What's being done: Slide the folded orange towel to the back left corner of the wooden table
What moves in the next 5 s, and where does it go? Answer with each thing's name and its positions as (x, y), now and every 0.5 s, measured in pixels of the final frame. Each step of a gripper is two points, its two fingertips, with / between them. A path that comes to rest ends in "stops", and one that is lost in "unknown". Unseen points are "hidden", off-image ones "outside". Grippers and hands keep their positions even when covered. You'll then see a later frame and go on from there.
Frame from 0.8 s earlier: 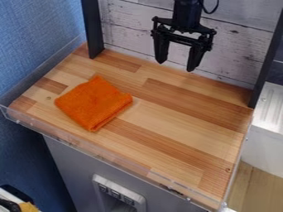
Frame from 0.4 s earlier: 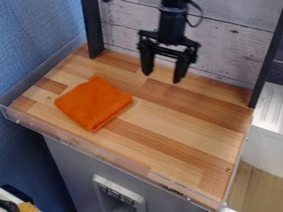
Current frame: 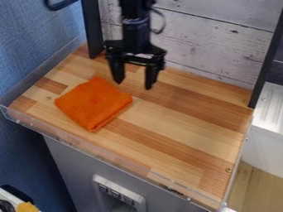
folded orange towel: (93, 103) (93, 103) (93, 103) (93, 103) (94, 104) (95, 96) (94, 82) (92, 74) (93, 70) (98, 70) (102, 70)
black robot gripper: (119, 84)/(148, 89) (99, 90)/(129, 95) (88, 94)/(110, 98) (93, 101)/(100, 102) (98, 106)/(102, 107) (101, 100)/(105, 100) (99, 87)/(103, 87) (97, 78)/(101, 78) (101, 69)/(108, 70) (114, 57)/(129, 61) (127, 45)/(150, 51)

